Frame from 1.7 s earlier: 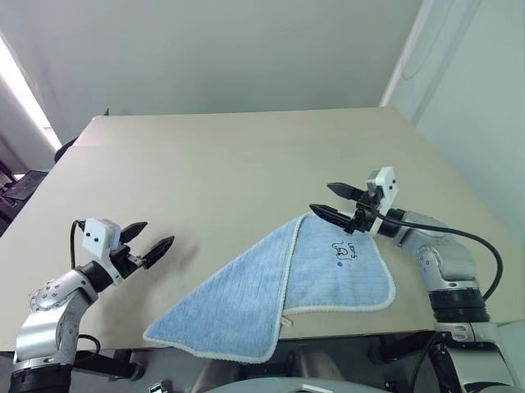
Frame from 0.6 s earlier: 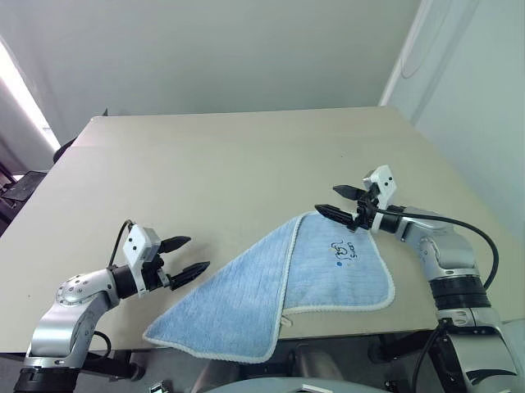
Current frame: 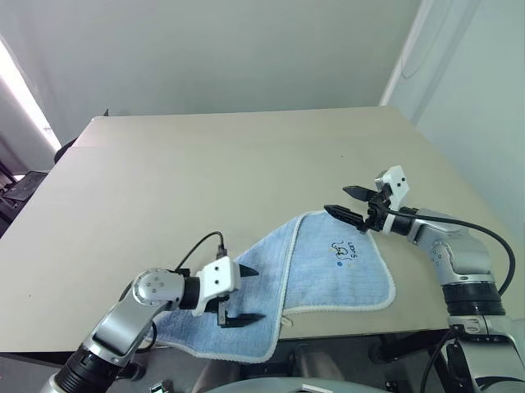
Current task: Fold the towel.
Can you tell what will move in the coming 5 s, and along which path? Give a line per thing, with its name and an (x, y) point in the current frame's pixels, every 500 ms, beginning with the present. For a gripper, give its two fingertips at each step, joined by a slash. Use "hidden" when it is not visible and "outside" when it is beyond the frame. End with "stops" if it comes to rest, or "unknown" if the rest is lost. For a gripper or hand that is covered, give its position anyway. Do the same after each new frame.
light blue towel: (281, 288) (281, 288) (281, 288) (281, 288) (283, 269) (290, 253) (295, 245) (296, 247) (296, 249) (296, 247) (287, 235)
left gripper: (259, 273)/(266, 316) (250, 264)/(261, 303) (240, 255)/(256, 289) (243, 259)/(258, 294) (238, 259)/(253, 294) (253, 247)/(267, 283) (279, 252)/(288, 292) (300, 281)/(301, 326) (301, 294)/(301, 330) (303, 299)/(304, 308) (249, 238)/(250, 241)
right gripper: (343, 188)/(324, 206) (355, 198)/(335, 213) (367, 207)/(346, 219) (354, 221)/(347, 225) (349, 188)/(347, 190) (356, 176)/(354, 178) (361, 177)/(360, 178) (363, 183)/(361, 184) (366, 189)/(364, 190) (367, 190)/(365, 192) (367, 185)/(365, 187)

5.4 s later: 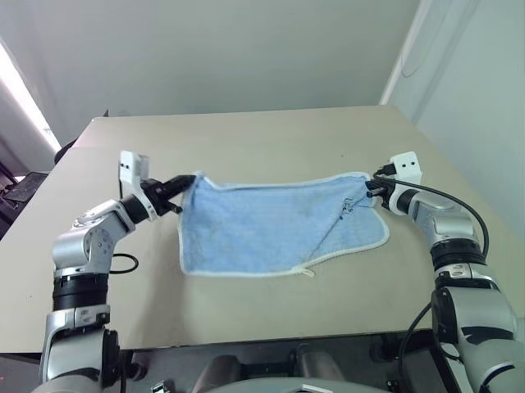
light blue towel: (277, 224) (276, 215) (272, 159) (267, 181) (260, 228) (258, 239) (258, 233) (258, 233) (258, 233) (256, 230) (249, 231)
left gripper: (195, 176)/(196, 178) (187, 174)/(188, 176) (169, 134)/(171, 135) (157, 184)/(159, 185) (142, 231)/(144, 233) (146, 239)/(148, 241) (153, 218)/(157, 220) (158, 217)/(167, 223) (173, 219)/(186, 233) (195, 236)/(206, 255) (196, 235)/(208, 253)
right gripper: (367, 181)/(365, 183) (357, 173)/(355, 174) (376, 119)/(375, 121) (373, 157)/(371, 159) (378, 222)/(374, 225) (371, 226)/(367, 228) (358, 208)/(352, 212) (363, 211)/(354, 214) (381, 223)/(372, 215) (377, 251)/(367, 240) (354, 242)/(345, 232)

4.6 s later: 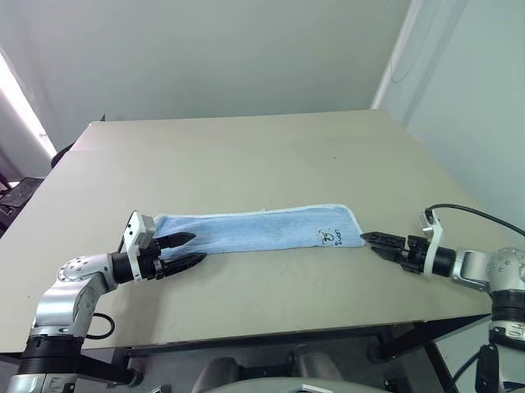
light blue towel: (253, 230) (249, 232) (250, 232) (268, 230) (271, 230) (259, 231) (258, 232) stops
left gripper: (196, 235)/(207, 254) (196, 235)/(208, 253) (195, 234)/(207, 252) (192, 230)/(205, 248) (190, 229)/(203, 246) (192, 232)/(205, 249) (193, 233)/(206, 250) (188, 230)/(201, 245) (184, 233)/(198, 247) (163, 237)/(181, 241) (185, 239)/(196, 239)
right gripper: (370, 247)/(359, 236) (350, 240)/(341, 231) (340, 230)/(336, 227) (352, 220)/(349, 219) (327, 219)/(325, 220) (283, 233)/(281, 234) (270, 223)/(263, 238) (275, 207)/(262, 223) (271, 220)/(260, 240) (274, 206)/(263, 226) (280, 202)/(266, 216)

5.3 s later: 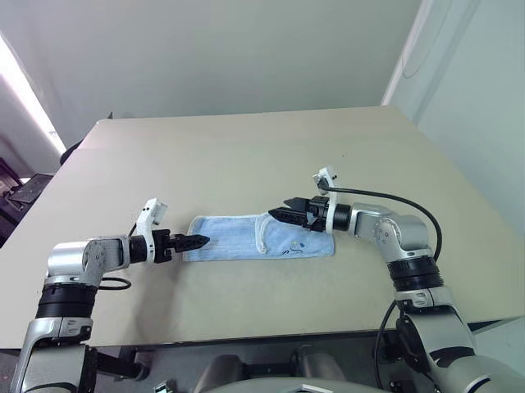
light blue towel: (258, 236) (258, 238) (225, 245) (231, 238) (250, 237) (257, 238) (257, 237) (260, 237) (259, 239) (259, 241) (252, 241)
left gripper: (206, 239)/(210, 239) (208, 252)/(209, 253) (167, 260)/(169, 261) (196, 230)/(198, 231) (253, 231)/(255, 232) (276, 239)/(279, 240) (260, 214)/(270, 233) (262, 208)/(276, 230) (262, 216)/(272, 242) (252, 221)/(260, 251) (236, 233)/(243, 265)
right gripper: (283, 201)/(267, 212) (287, 205)/(270, 213) (286, 203)/(271, 212) (291, 203)/(279, 219) (303, 206)/(288, 220) (312, 212)/(295, 223) (313, 210)/(297, 222) (317, 202)/(299, 215) (316, 205)/(298, 214) (305, 219)/(298, 218) (284, 232)/(277, 230)

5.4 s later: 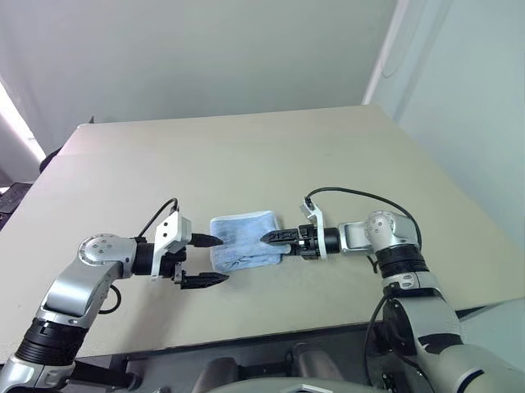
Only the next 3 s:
light blue towel: (246, 241) (246, 238) (249, 233) (286, 212) (315, 210) (329, 210) (334, 211)
left gripper: (223, 242)/(230, 277) (218, 238)/(225, 271) (212, 233)/(221, 264) (209, 223)/(218, 253) (206, 210)/(217, 239) (205, 206)/(216, 234) (203, 206)/(215, 234)
right gripper: (267, 243)/(260, 239) (262, 238)/(258, 236) (263, 235)/(261, 234) (298, 218)/(295, 217) (328, 220)/(325, 218) (343, 218)/(337, 212) (358, 217)/(349, 210)

